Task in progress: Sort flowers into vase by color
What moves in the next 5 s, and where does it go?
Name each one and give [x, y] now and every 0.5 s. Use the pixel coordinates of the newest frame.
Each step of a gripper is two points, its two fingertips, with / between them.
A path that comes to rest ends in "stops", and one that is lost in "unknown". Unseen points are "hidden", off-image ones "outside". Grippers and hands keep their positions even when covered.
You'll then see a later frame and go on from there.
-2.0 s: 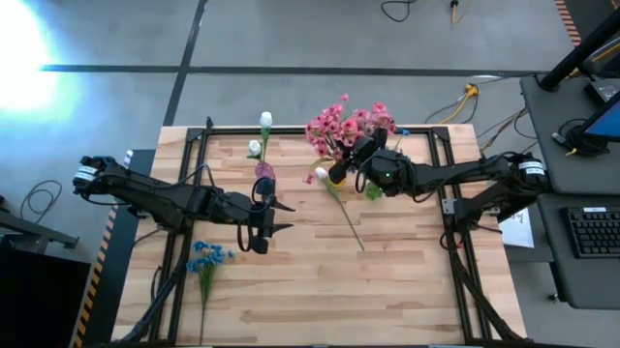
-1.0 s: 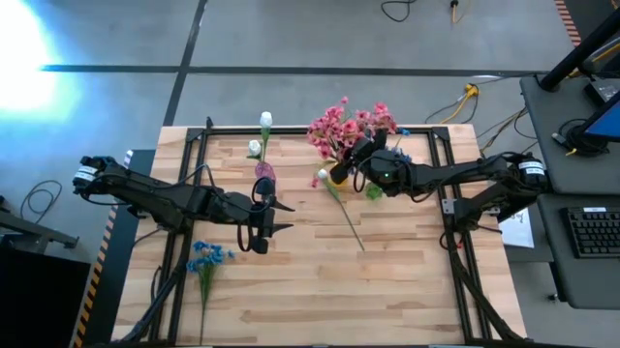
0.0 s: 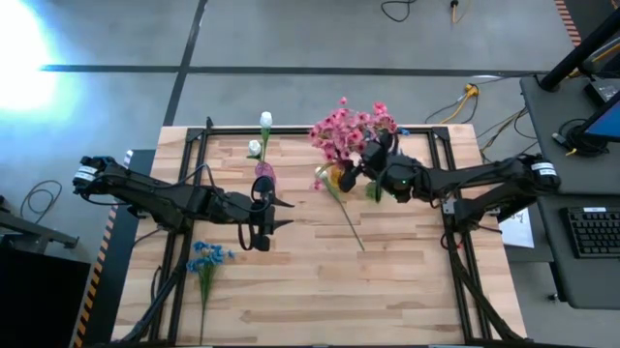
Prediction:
robot's left gripper: [294, 207]/[293, 219] [293, 207]/[293, 219] [293, 207]/[293, 219] [293, 207]/[293, 219] [293, 207]/[293, 218] [293, 206]/[293, 218] [292, 207]/[292, 219] [282, 210]/[283, 221] [282, 230]/[282, 241] [291, 250]/[291, 262] [292, 251]/[292, 263]
robot's right gripper: [337, 148]/[347, 138] [336, 158]/[346, 146] [335, 165]/[345, 153] [335, 166]/[350, 149] [339, 170]/[354, 151] [345, 171]/[360, 151] [356, 166]/[371, 144] [366, 202]/[371, 176] [366, 248]/[372, 225] [350, 248]/[359, 228] [339, 229]/[351, 214]

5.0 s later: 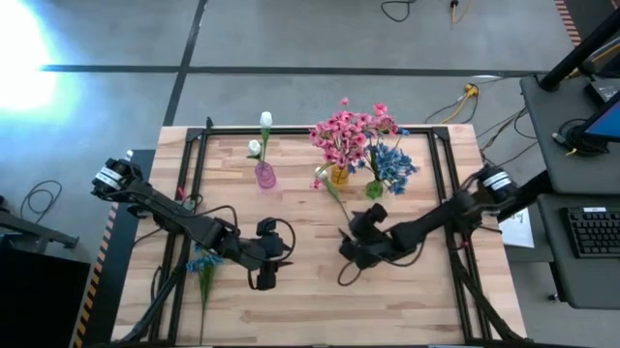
white tulip: [341, 207] [341, 207] [341, 207] [338, 209] [337, 238] [338, 248] [338, 248] [338, 248] [336, 246] [336, 238] [334, 243]
robot's right gripper: [339, 229]/[351, 214] [336, 222]/[349, 209] [339, 218]/[348, 209] [342, 218]/[343, 217] [343, 246]/[343, 245] [347, 255]/[349, 249] [325, 248]/[328, 236] [325, 244]/[327, 237] [325, 241]/[325, 240] [331, 235]/[331, 235] [332, 247]/[332, 247]

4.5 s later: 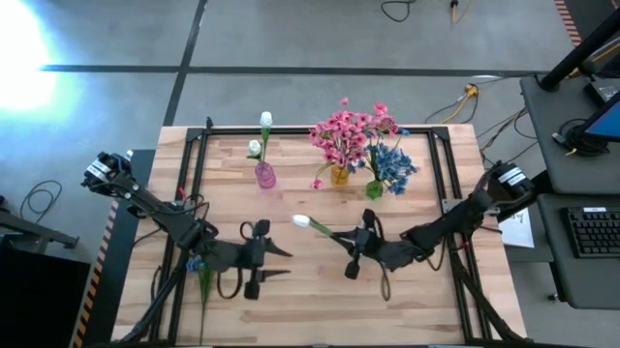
white tulip: [336, 238] [334, 243] [332, 249] [331, 251] [331, 251] [329, 251] [328, 248] [313, 237] [279, 209] [242, 176] [205, 144]
robot's left gripper: [292, 256]/[291, 269] [302, 255]/[300, 270] [330, 247]/[330, 261] [336, 245]/[336, 261] [337, 245]/[337, 256] [337, 249]/[337, 250] [337, 250]/[337, 250] [324, 241]/[324, 241] [285, 206]/[285, 206] [255, 183]/[255, 183] [220, 141]/[220, 141]
robot's right gripper: [331, 235]/[331, 235] [332, 247]/[332, 247] [327, 248]/[327, 248] [326, 248]/[327, 248] [326, 247]/[326, 247] [324, 248]/[324, 247] [324, 246]/[326, 236] [325, 246]/[330, 231] [325, 245]/[330, 230] [323, 245]/[328, 230] [316, 231]/[322, 217]

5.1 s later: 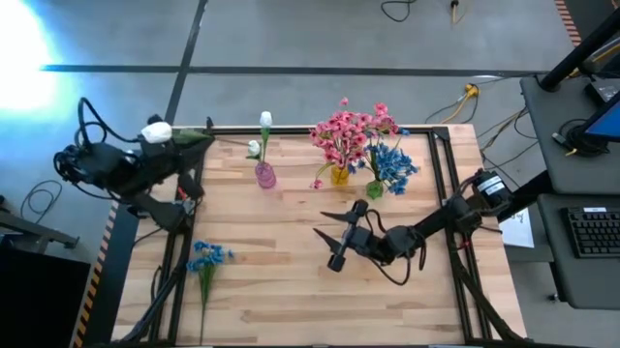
white tulip: [198, 137] [209, 138] [220, 139] [230, 138] [241, 137] [247, 143] [252, 151] [253, 153] [248, 147] stops
robot's left gripper: [216, 138]/[216, 138] [209, 130]/[209, 130] [224, 140]/[224, 140] [242, 135]/[242, 135] [246, 141]/[246, 141] [252, 143]/[252, 143] [253, 146]/[253, 146] [247, 147]/[253, 153] [229, 154]/[237, 161] [223, 171]/[230, 177] [234, 197]/[239, 204]
robot's right gripper: [315, 227]/[321, 214] [314, 226]/[321, 213] [314, 226]/[321, 213] [313, 228]/[319, 214] [313, 228]/[319, 215] [313, 228]/[319, 215] [313, 228]/[319, 214] [314, 227]/[320, 213] [318, 222]/[325, 209] [340, 237]/[345, 225] [348, 246]/[352, 234]

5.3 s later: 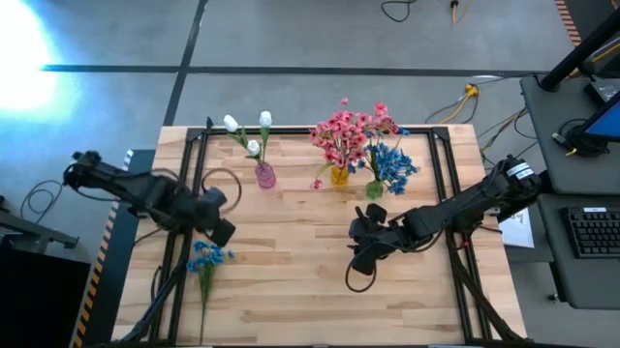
blue flower sprig: [206, 282] [206, 282] [206, 282] [214, 284] [233, 290] [259, 291] [305, 274] [322, 256] [327, 248] [328, 242] [330, 241]
robot's left gripper: [224, 226]/[232, 232] [207, 274]/[218, 278] [201, 282]/[213, 286] [204, 289]/[214, 292] [213, 299]/[213, 299] [255, 296]/[255, 296] [304, 277]/[304, 277] [319, 254]/[319, 254] [325, 248]/[325, 248] [326, 244]/[326, 244] [326, 237]/[327, 248]
robot's right gripper: [348, 246]/[351, 233] [348, 246]/[351, 233] [351, 252]/[352, 239] [354, 261]/[355, 247] [355, 263]/[356, 249] [364, 282]/[363, 268] [343, 286]/[343, 270] [333, 270]/[333, 252] [327, 265]/[326, 241] [321, 256]/[322, 237] [321, 248]/[321, 245]

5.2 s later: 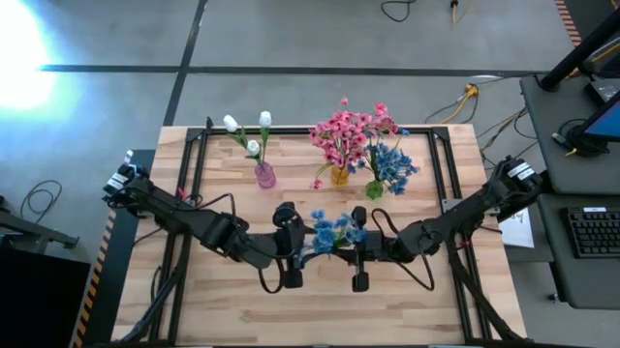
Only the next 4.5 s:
blue flower sprig: [330, 241] [357, 213] [379, 185] [382, 170] [385, 158] [385, 153] stops
robot's left gripper: [323, 232]/[325, 249] [304, 223]/[306, 241] [293, 219]/[296, 237] [269, 204]/[276, 219] [266, 200]/[271, 216] stops
robot's right gripper: [323, 246]/[323, 246] [350, 216]/[350, 216] [369, 188]/[369, 188] [374, 171]/[374, 170] [382, 152]/[383, 152] [383, 147]/[384, 147] stops

